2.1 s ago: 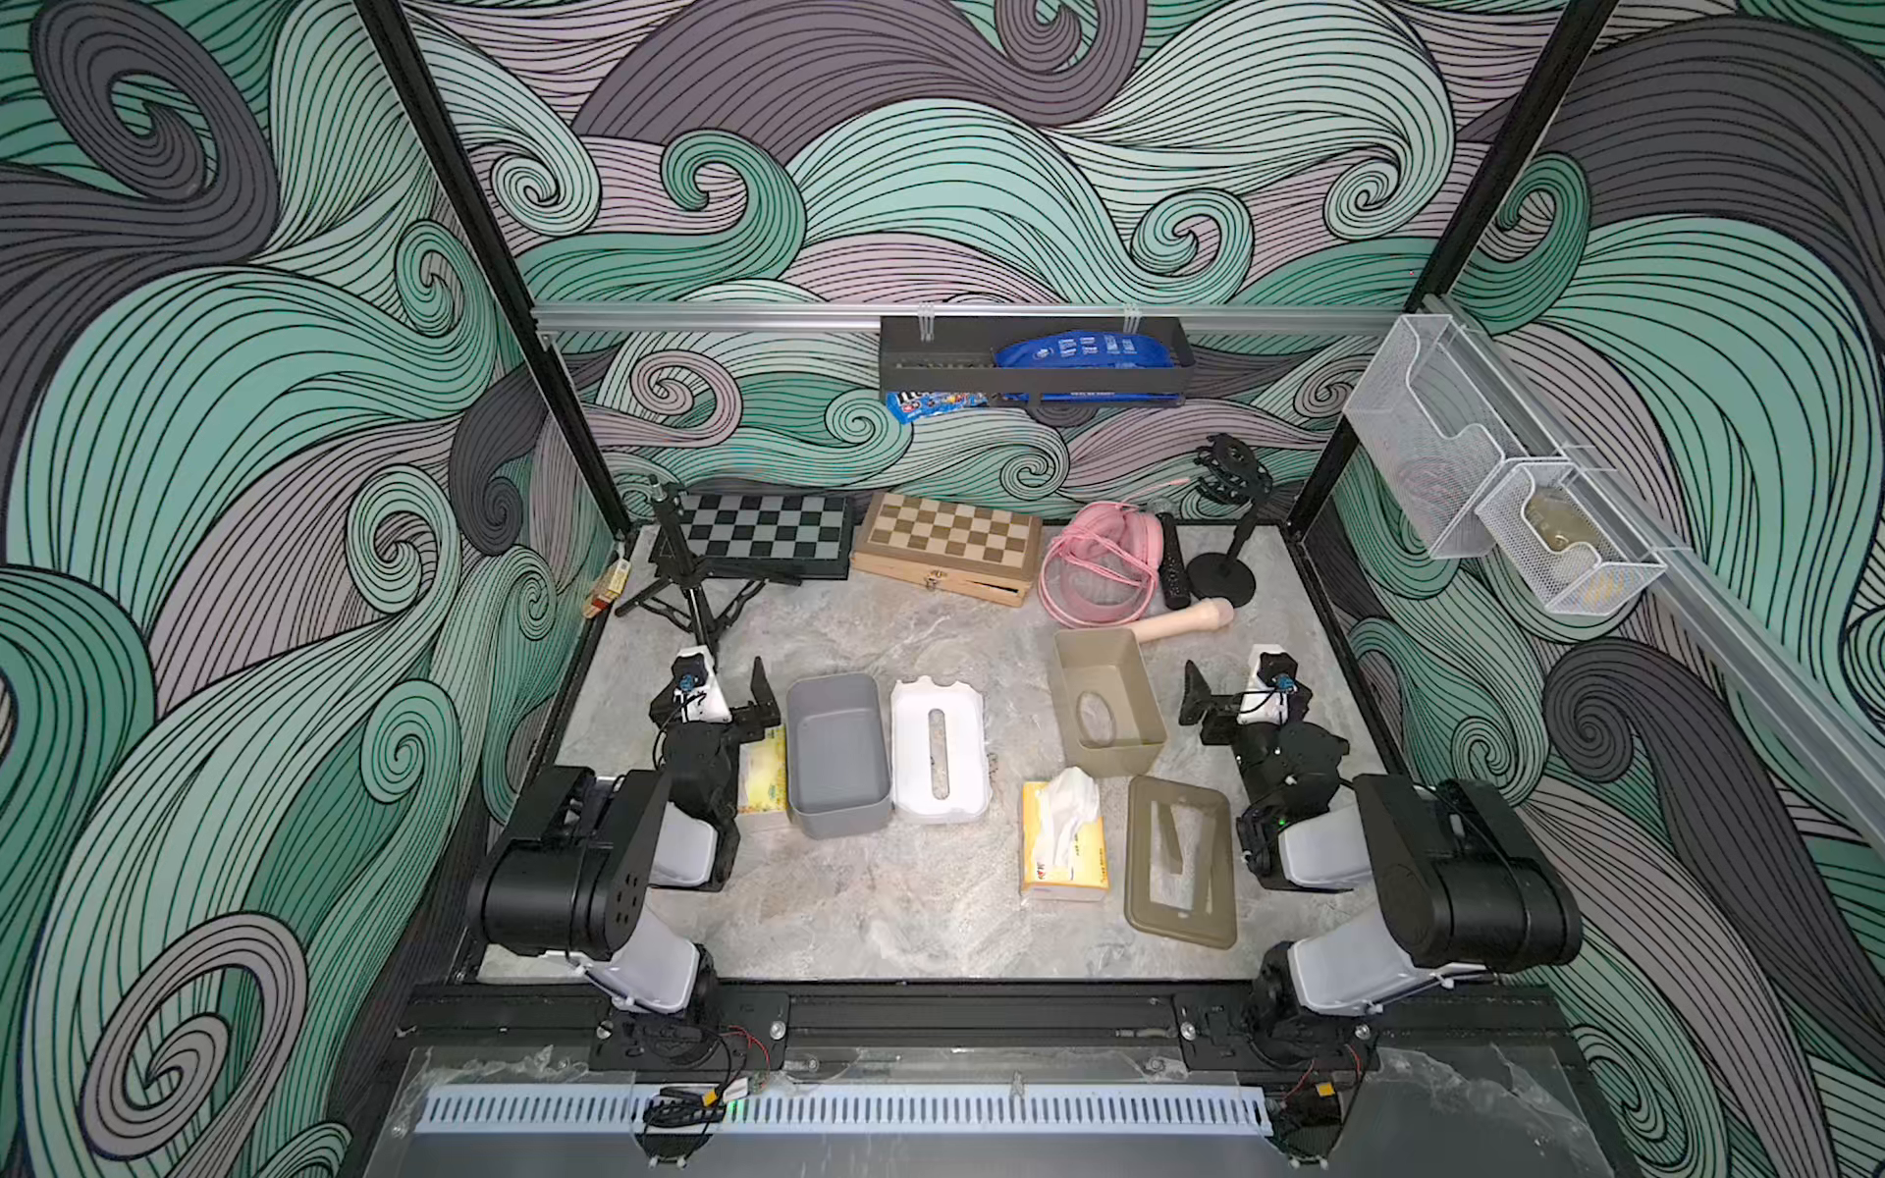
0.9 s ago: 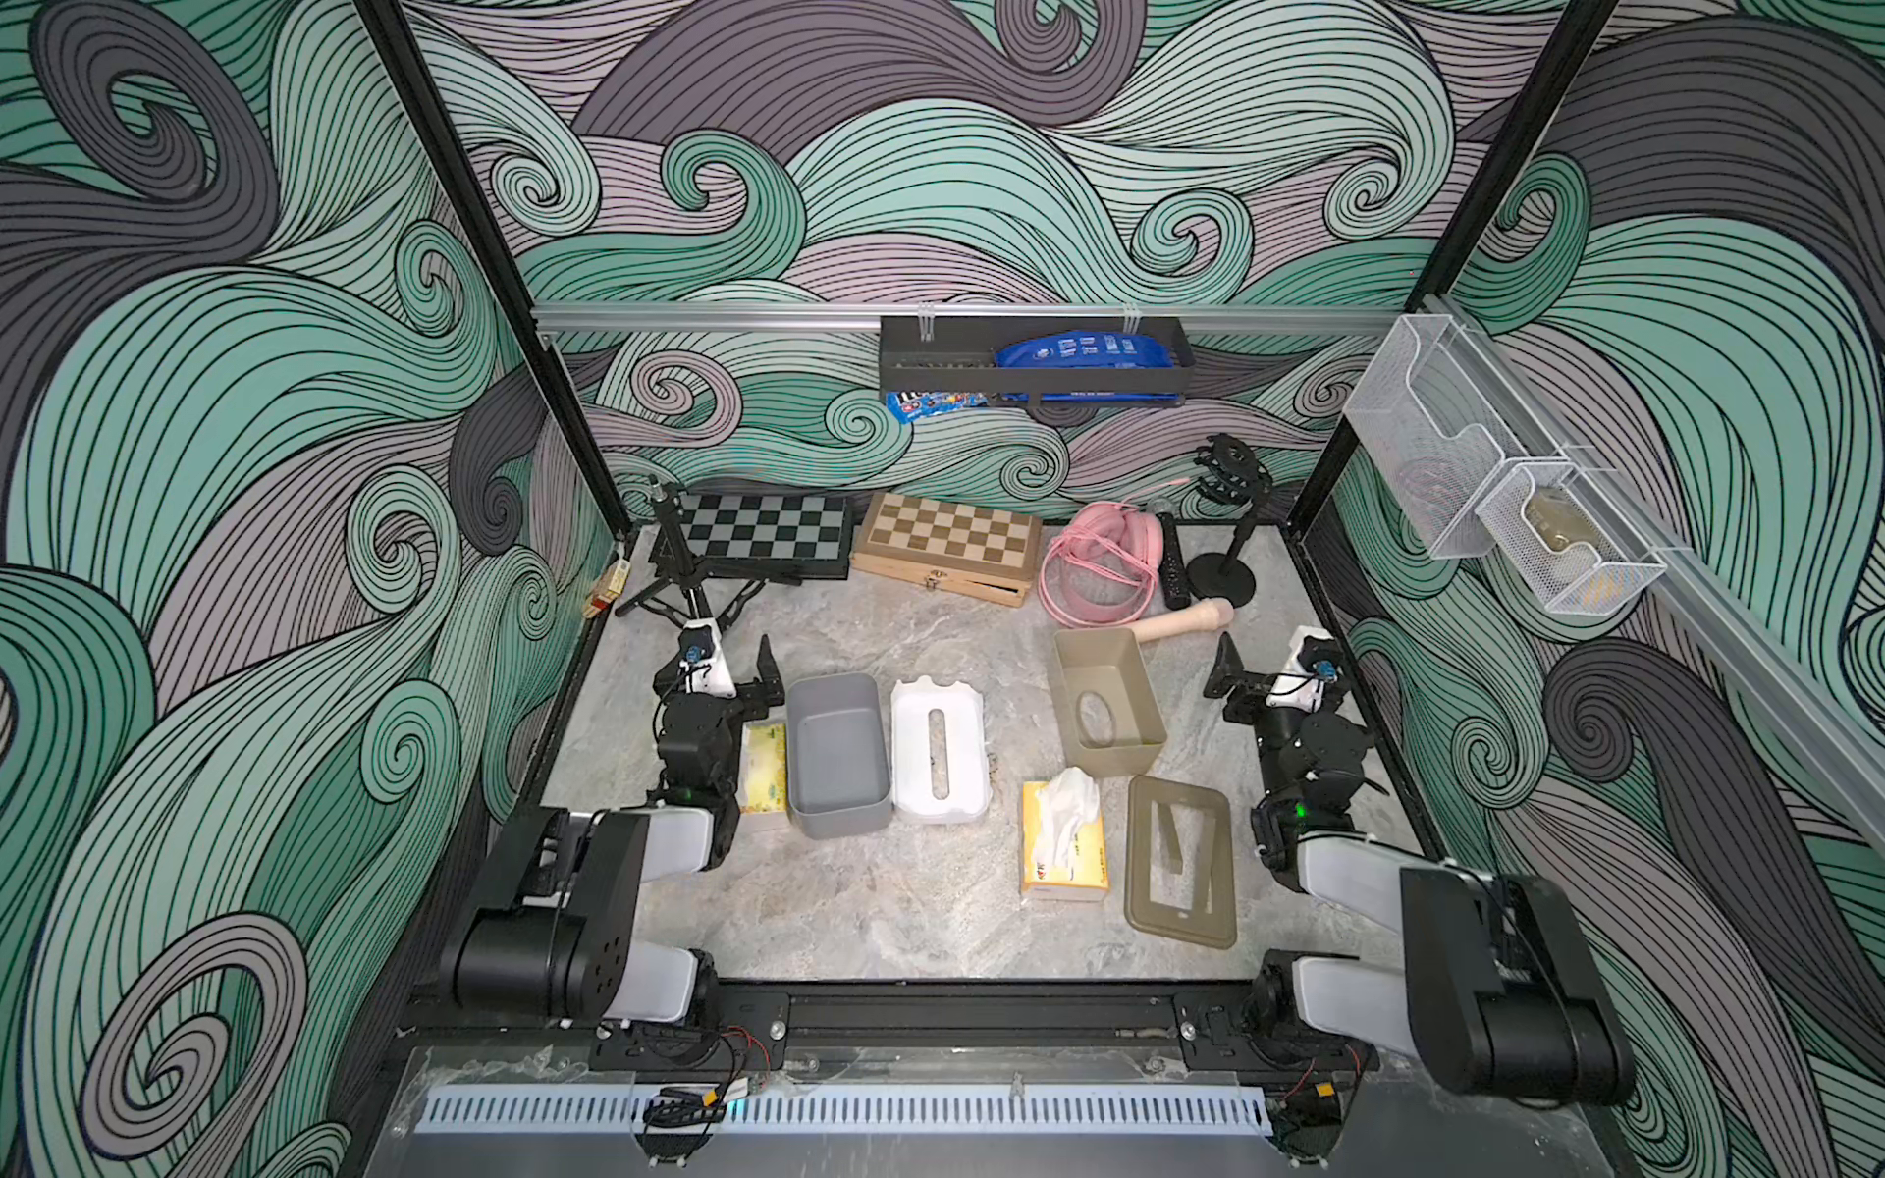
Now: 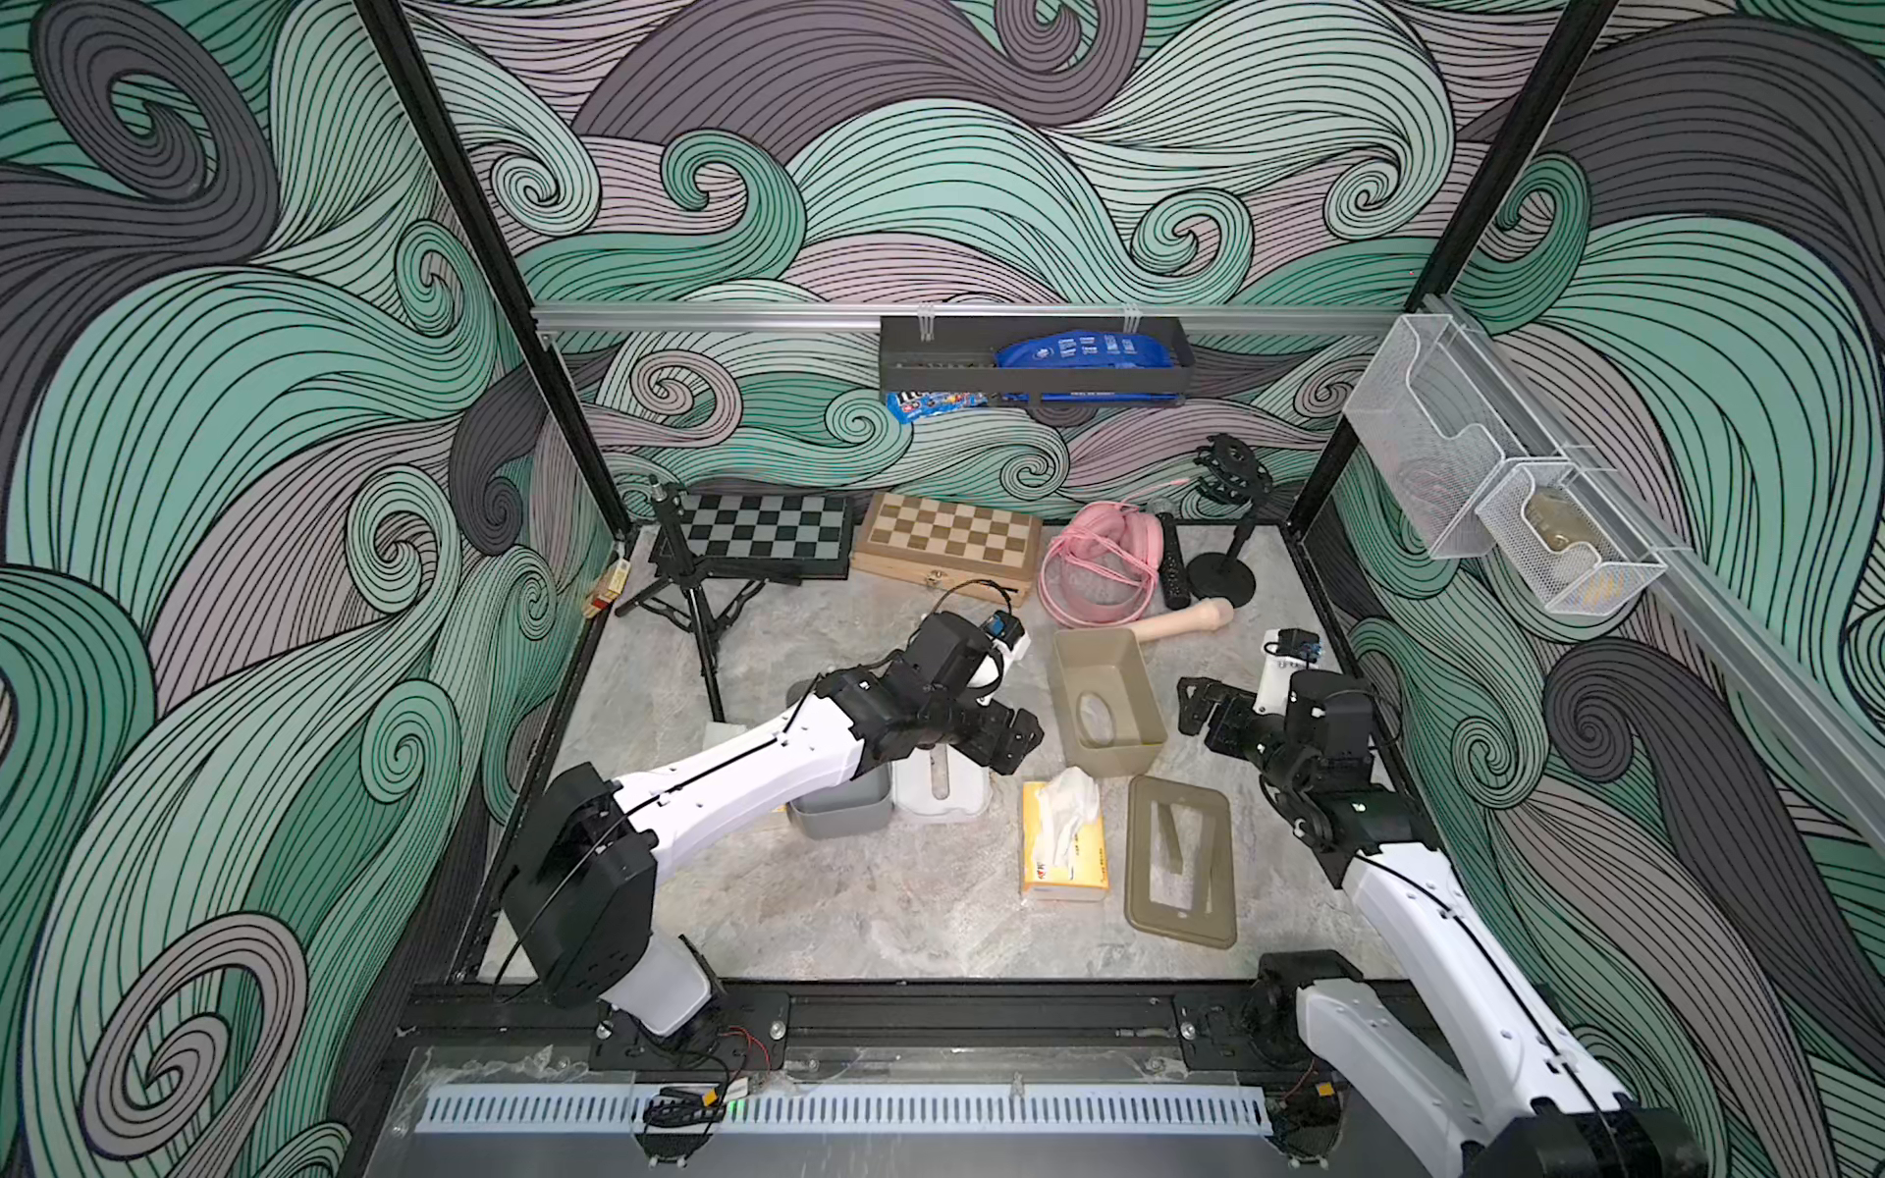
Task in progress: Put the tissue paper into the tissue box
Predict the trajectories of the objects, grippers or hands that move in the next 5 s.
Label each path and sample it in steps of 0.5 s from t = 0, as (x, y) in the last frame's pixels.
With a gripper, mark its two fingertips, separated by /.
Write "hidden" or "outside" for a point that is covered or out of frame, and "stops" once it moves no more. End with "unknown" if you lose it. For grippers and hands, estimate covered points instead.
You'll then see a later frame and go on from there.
olive slotted lid: (1181, 860) (1181, 860) (1181, 860) (1181, 860) (1179, 859) (1175, 849) (1188, 822) (1208, 792) (1228, 763) stops
robot's left gripper: (980, 701)/(1036, 733) (984, 762)/(1033, 790) (1006, 801)/(1051, 829) (1004, 818)/(1041, 841) (1011, 824)/(1039, 842) (1017, 814)/(1037, 827) (999, 792)/(1017, 803) (994, 766)/(1041, 795) (959, 740)/(1009, 758) (966, 785)/(1012, 812) (1002, 805)/(1044, 833)
robot's right gripper: (1180, 683)/(1249, 703) (1192, 736)/(1251, 768) (1186, 762)/(1236, 788) (1184, 794)/(1228, 819) (1192, 824)/(1212, 835) (1199, 819)/(1212, 826) (1214, 773)/(1227, 779) (1245, 741)/(1258, 746) (1244, 727)/(1256, 730) (1243, 704)/(1287, 717) (1155, 754)/(1194, 764)

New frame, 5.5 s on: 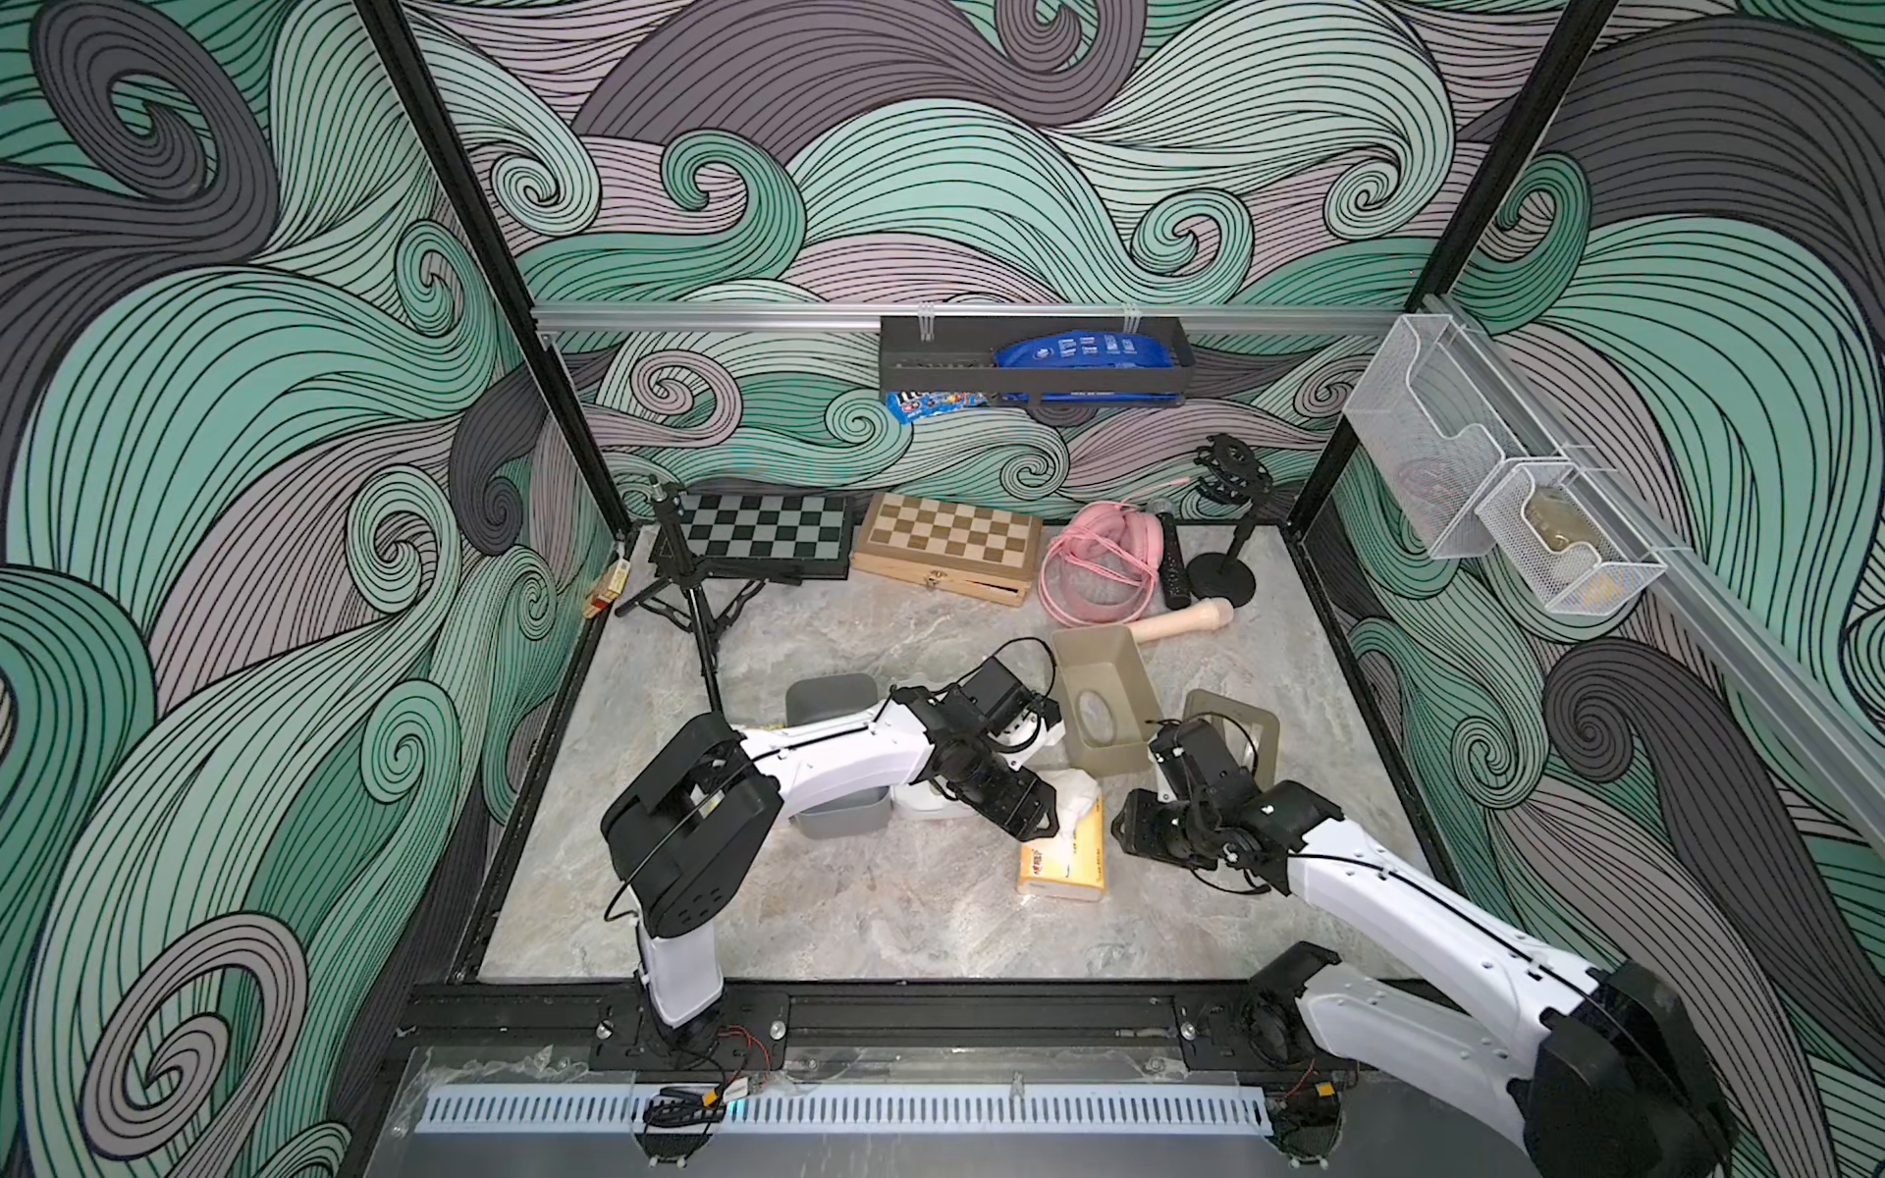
yellow tissue pack: (1060, 833) (1050, 829) (1043, 829) (1040, 829) (1045, 814) (1059, 782) (1068, 776) (1069, 798) (1079, 828) (1073, 834) (1062, 836)
robot's left gripper: (1012, 804)/(1053, 829) (999, 817)/(1034, 834) (1002, 810)/(1031, 823) (1000, 825)/(1022, 834) (1004, 793)/(1045, 814) (1001, 772)/(1050, 798) (997, 719)/(1053, 744) (992, 714)/(1048, 723) (967, 755)/(1020, 760) (943, 782)/(994, 789) (937, 774)/(991, 783)
robot's right gripper: (1113, 828)/(1142, 836) (1082, 824)/(1104, 832) (1069, 829)/(1086, 835) (1069, 827)/(1072, 828) (1079, 802)/(1081, 803) (1093, 778)/(1095, 778) (1104, 763)/(1106, 763) (1114, 765)/(1116, 765) (1109, 797)/(1111, 797) (1088, 815)/(1091, 814) (1047, 816)/(1094, 805)

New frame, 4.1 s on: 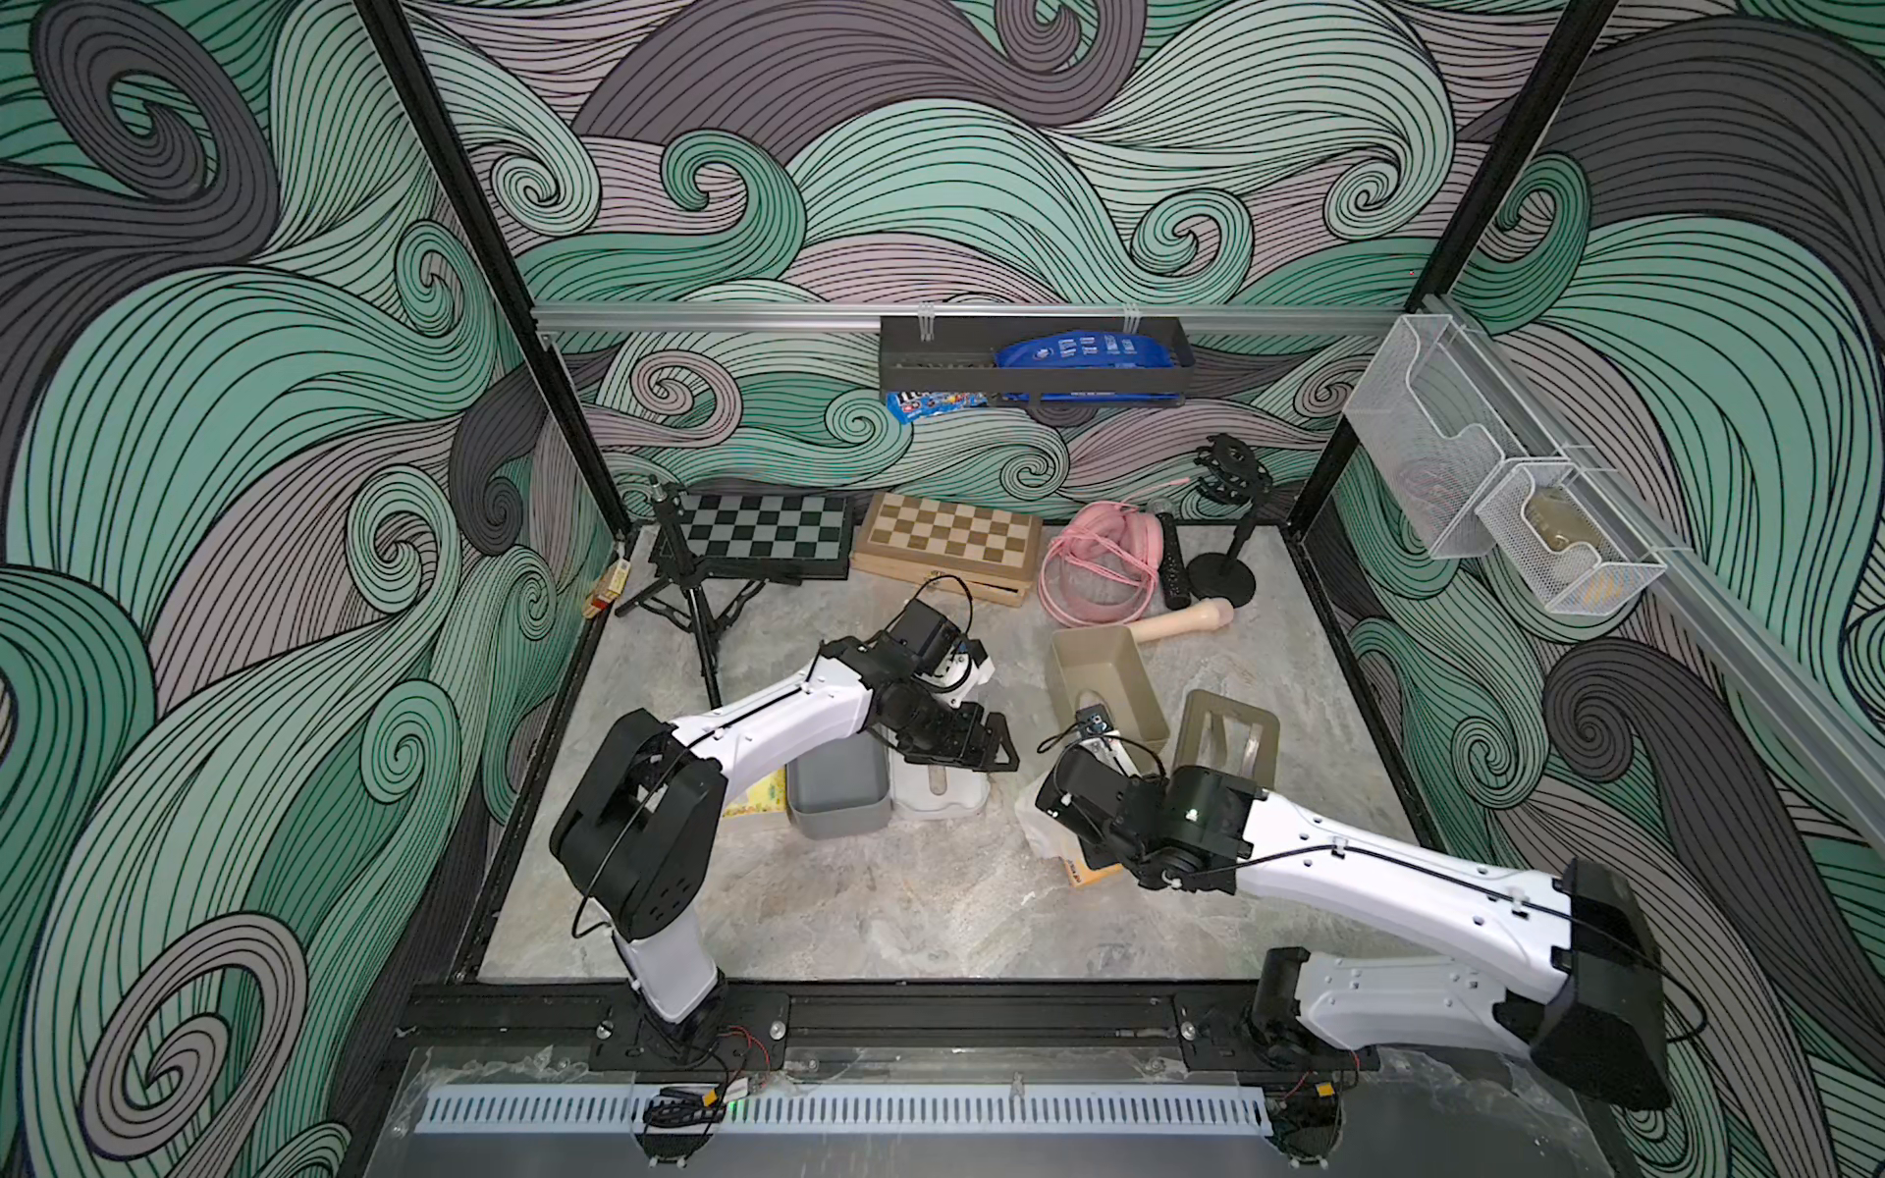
yellow tissue pack: (1081, 833) (1070, 835) (1060, 836) (1056, 837) (1060, 839) (1060, 839) (1054, 835) (1044, 796) (1096, 707) (1121, 661) (1115, 648)
robot's left gripper: (964, 760)/(1015, 765) (941, 782)/(992, 790) (940, 769)/(993, 778) (952, 730)/(1008, 740) (991, 740)/(1048, 763) (993, 759)/(1056, 786) (939, 736)/(1002, 751) (931, 732)/(993, 747) (902, 694)/(965, 701) (891, 713)/(953, 718) (888, 723)/(950, 728)
robot's right gripper: (1108, 805)/(1110, 804) (1074, 818)/(1084, 815) (1043, 811)/(1103, 800) (1050, 844)/(1122, 840) (1060, 836)/(1119, 844) (1061, 851)/(1118, 865) (1049, 854)/(1091, 857) (1047, 817)/(1075, 816) (1110, 702)/(1144, 701) (1151, 667)/(1182, 658) (1133, 674)/(1160, 663)

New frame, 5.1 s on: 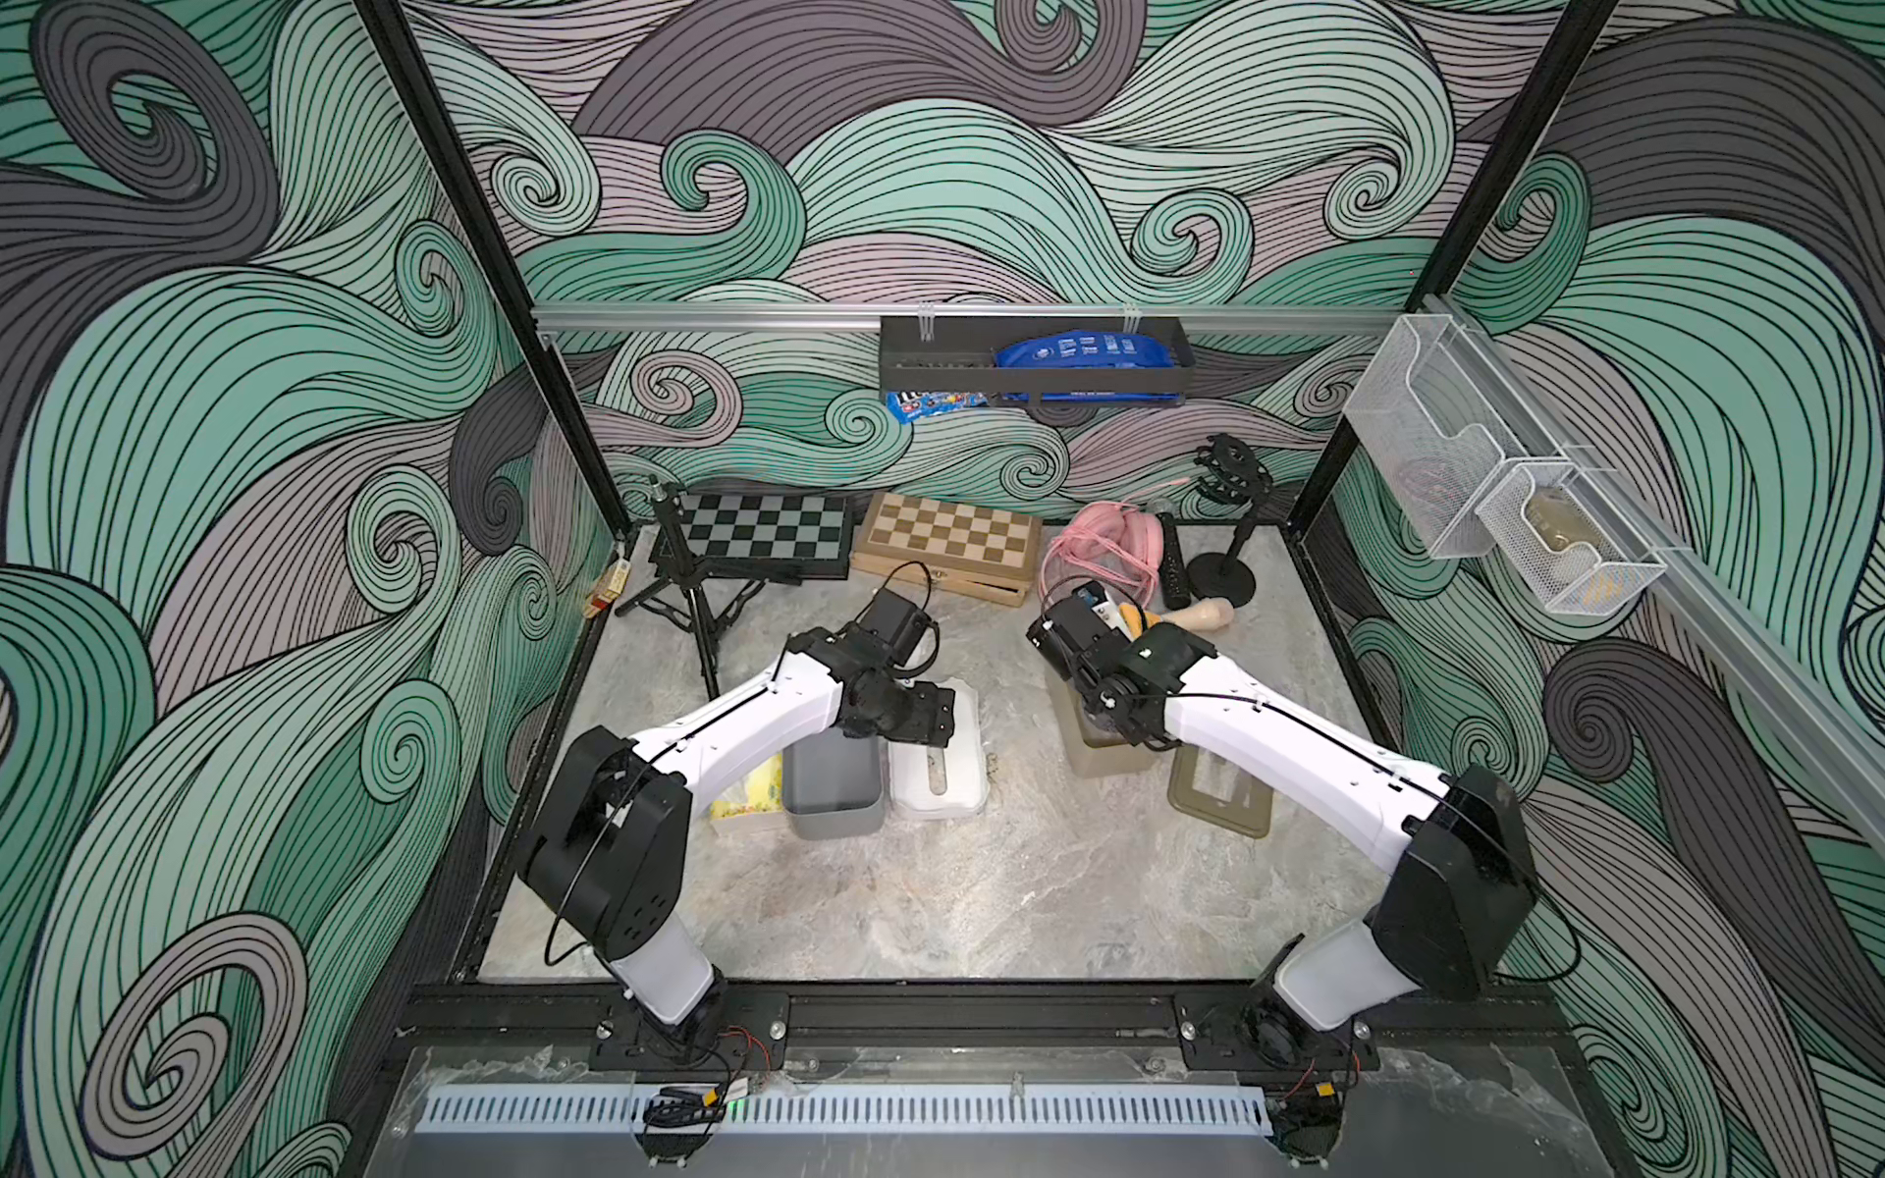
yellow tissue pack: (1110, 648) (1093, 683) (1090, 698) (1096, 703) (1102, 707) (1102, 707) (1107, 707) (1099, 716) (1096, 710) (1096, 710) (1081, 717)
robot's left gripper: (888, 724)/(950, 730) (885, 724)/(947, 729) (880, 725)/(942, 729) (890, 711)/(950, 714) (907, 697)/(967, 701) (906, 701)/(966, 705) (914, 699)/(974, 704) (921, 701)/(982, 707) (956, 670)/(1018, 678) (1055, 666)/(1116, 690) (1047, 686)/(1106, 710)
robot's right gripper: (1130, 678)/(1157, 667) (1101, 697)/(1125, 684) (1075, 707)/(1130, 677) (1106, 672)/(1161, 658) (1110, 697)/(1146, 698) (1094, 700)/(1113, 701) (1111, 701)/(1113, 701) (1080, 705)/(1082, 705) (1090, 655)/(1151, 652) (1155, 681)/(1200, 690) (1126, 726)/(1146, 733)

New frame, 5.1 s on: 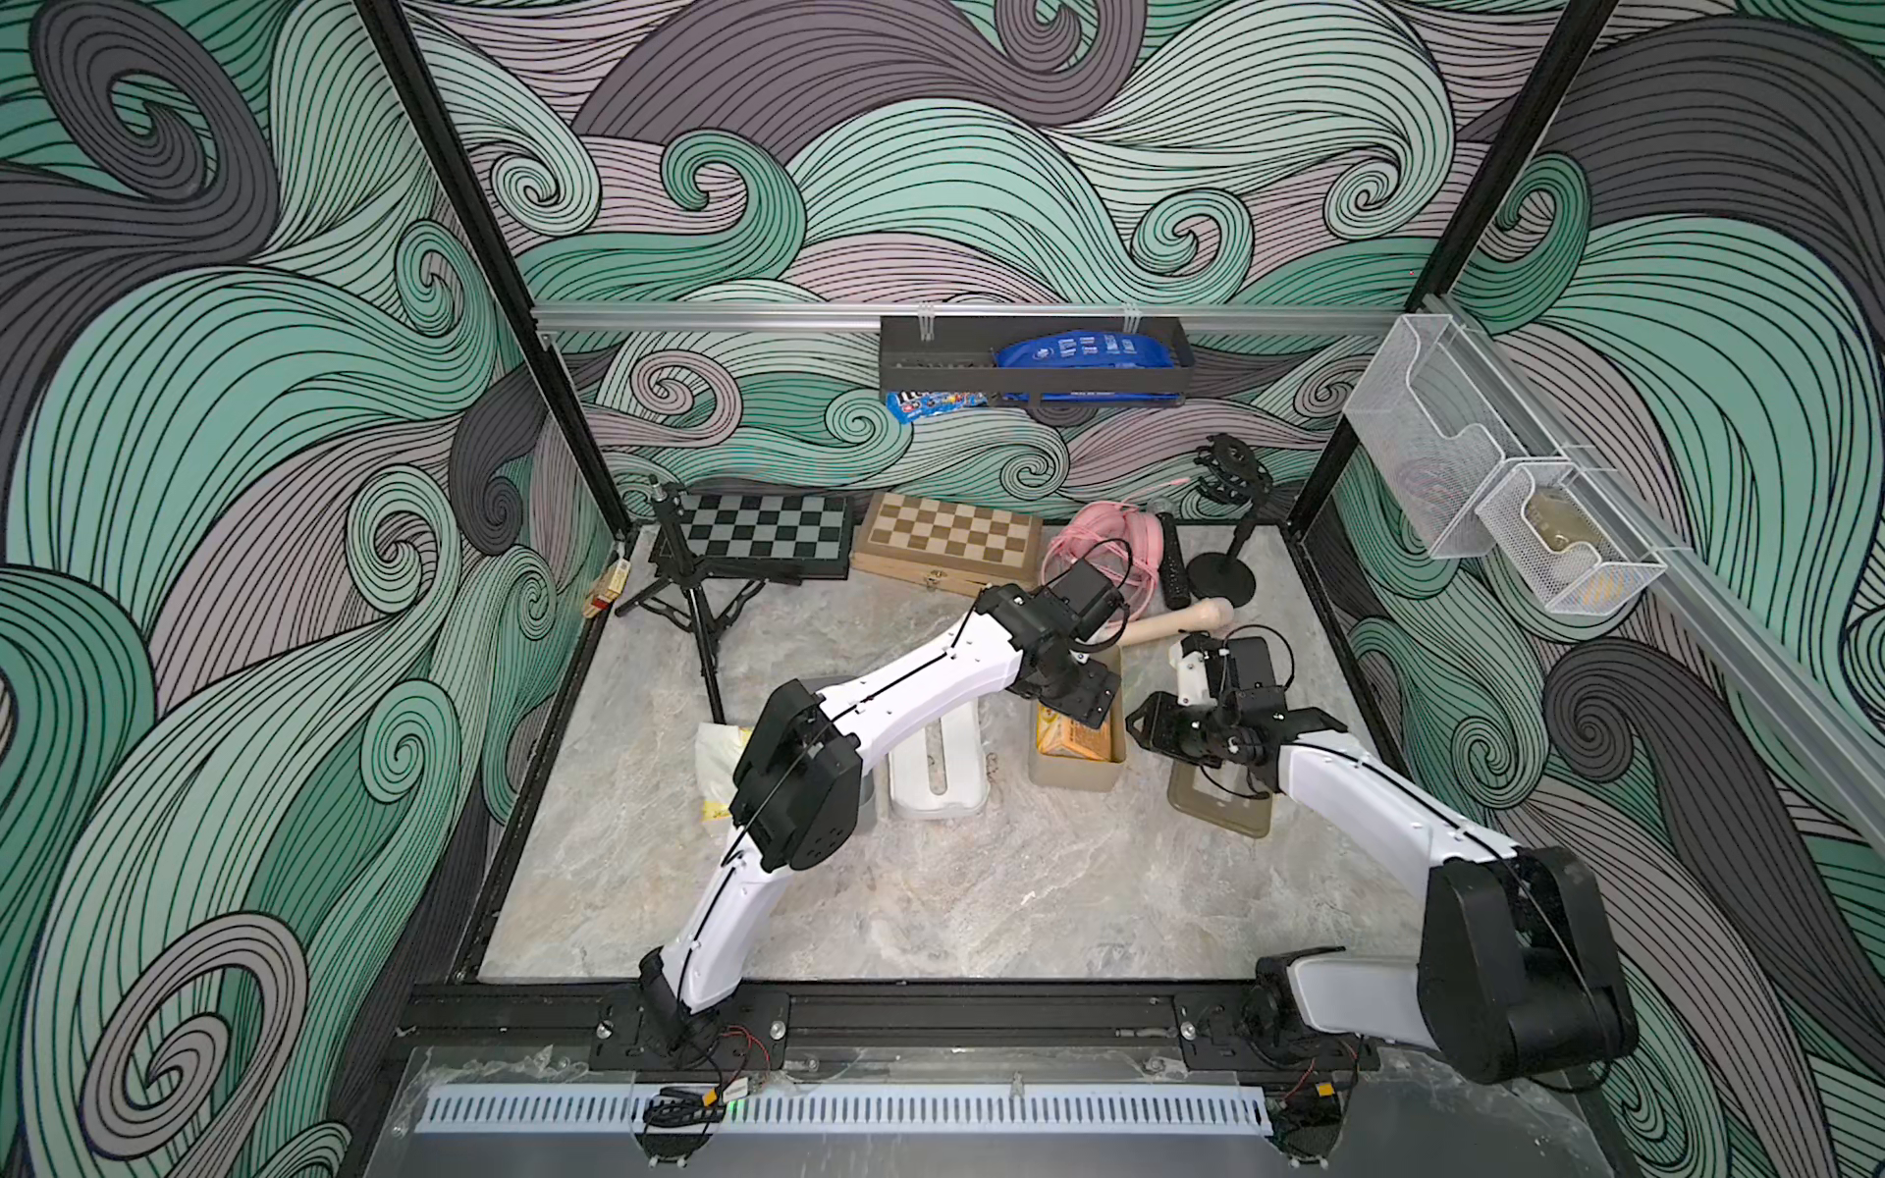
olive slotted lid: (1222, 760) (1222, 760) (1222, 760) (1222, 760) (1222, 760) (1222, 760) (1222, 760) (1223, 756) (1225, 735) (1227, 714) (1203, 694)
robot's left gripper: (1045, 686)/(1102, 710) (1043, 694)/(1076, 711) (1060, 696)/(1062, 696) (1062, 668)/(1064, 668) (1056, 705)/(1058, 705) (1058, 679)/(1092, 686) (1020, 669)/(1083, 683) (974, 599)/(1043, 618) (963, 610)/(1031, 632) (960, 608)/(1028, 631) (950, 602)/(1017, 616)
robot's right gripper: (1125, 723)/(1145, 731) (1127, 710)/(1149, 719) (1131, 709)/(1154, 717) (1134, 708)/(1157, 717) (1136, 703)/(1159, 711) (1136, 696)/(1160, 706) (1140, 684)/(1187, 700) (1214, 704)/(1249, 724) (1202, 722)/(1231, 736) (1212, 736)/(1223, 740) (1217, 619)/(1227, 624)

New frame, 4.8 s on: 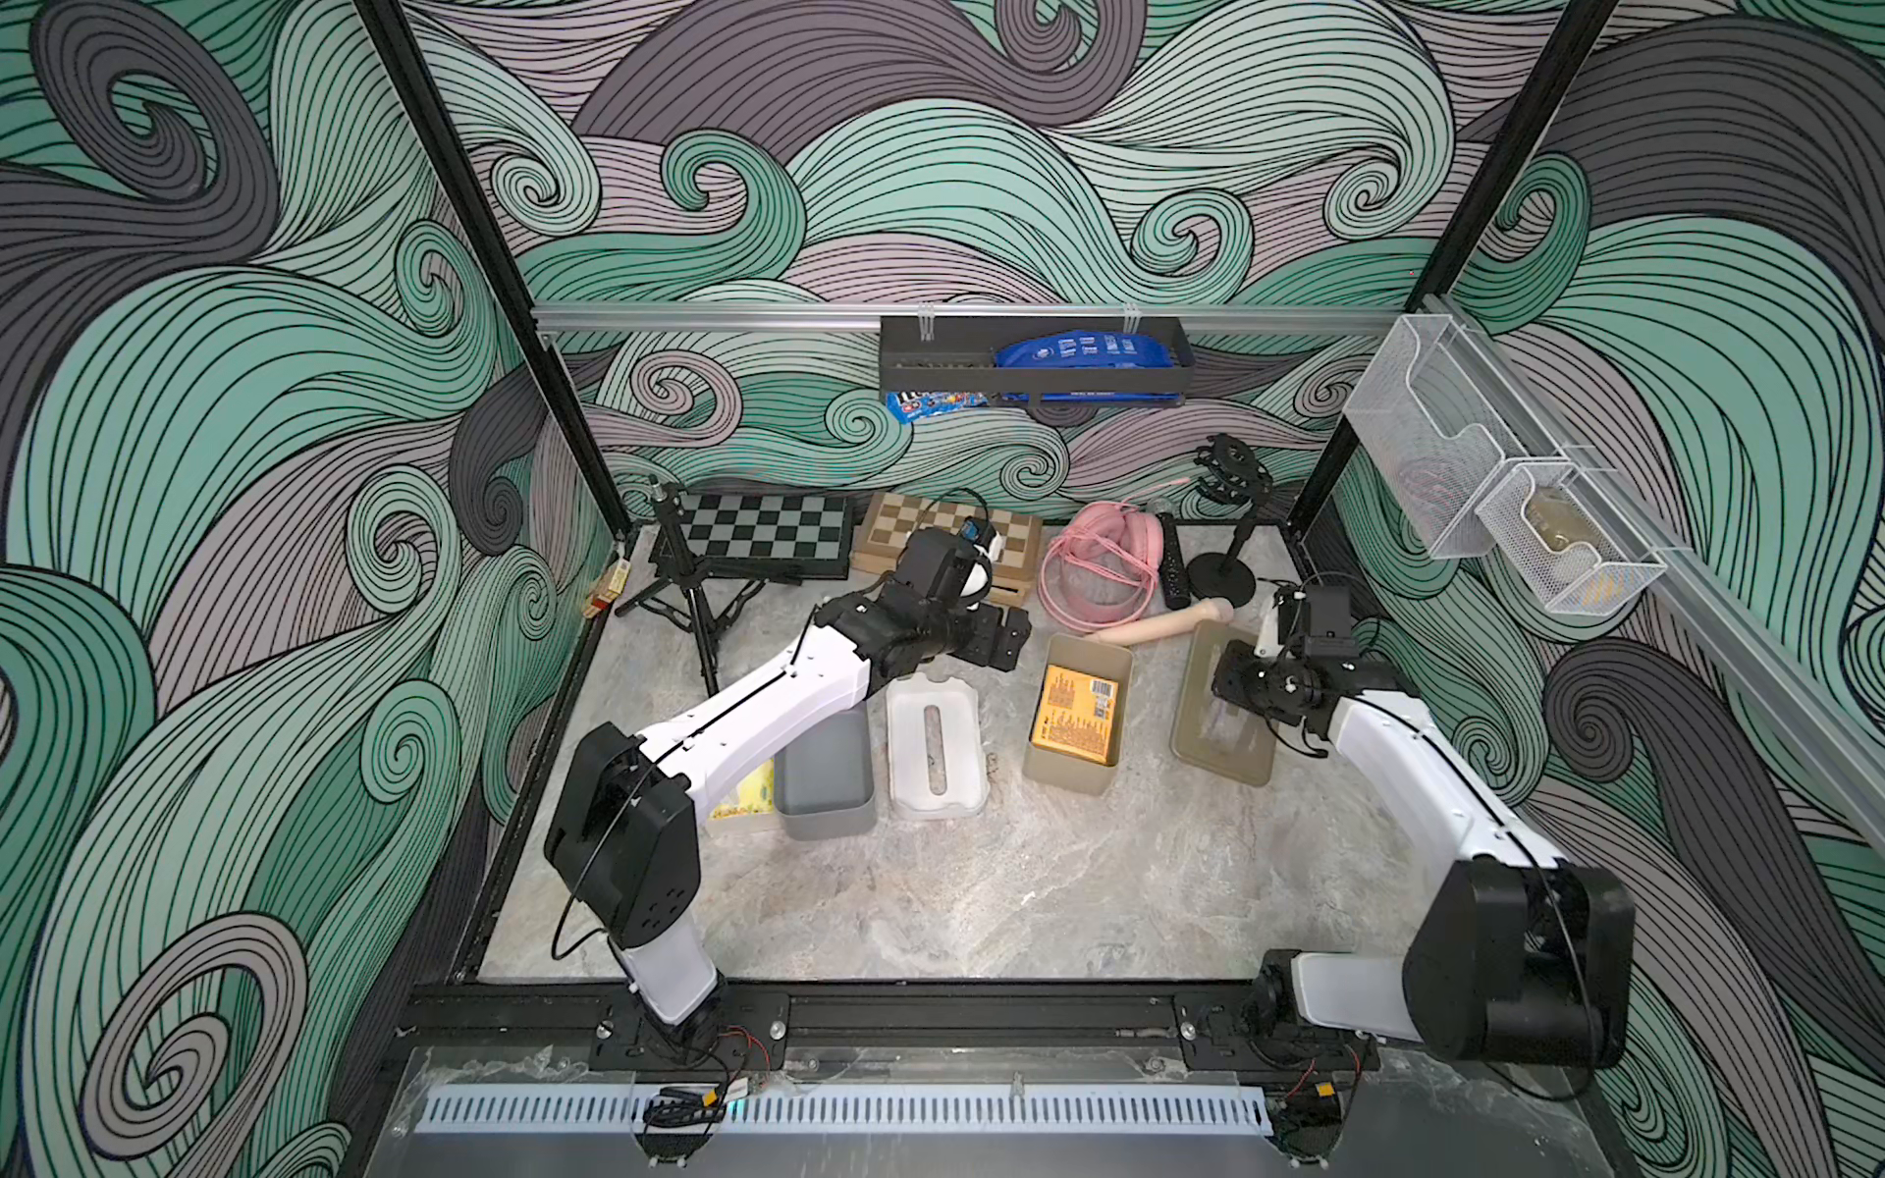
olive slotted lid: (1228, 701) (1166, 683) (1104, 665) (1058, 654) (1057, 651) (1081, 670) (1088, 769) (1090, 886) (1090, 886) (1093, 881) (1051, 854)
robot's left gripper: (957, 607)/(1025, 628) (947, 615)/(998, 617) (1008, 627)/(1041, 641) (1035, 646)/(1061, 665) (1052, 651)/(1063, 660) (1050, 636)/(1061, 645) (1071, 622)/(1085, 631) (1021, 626)/(1067, 657) (963, 642)/(1014, 665) stops
robot's right gripper: (1218, 677)/(1229, 682) (1175, 613)/(1180, 617) (1115, 620)/(1110, 623) (1078, 632)/(1072, 637) (1077, 627)/(1070, 632) (1114, 631)/(1096, 648) (1151, 603)/(1155, 616) (1116, 710)/(1142, 719) (1078, 855)/(1107, 853) (1087, 855)/(1120, 850) (1068, 832)/(1080, 829)

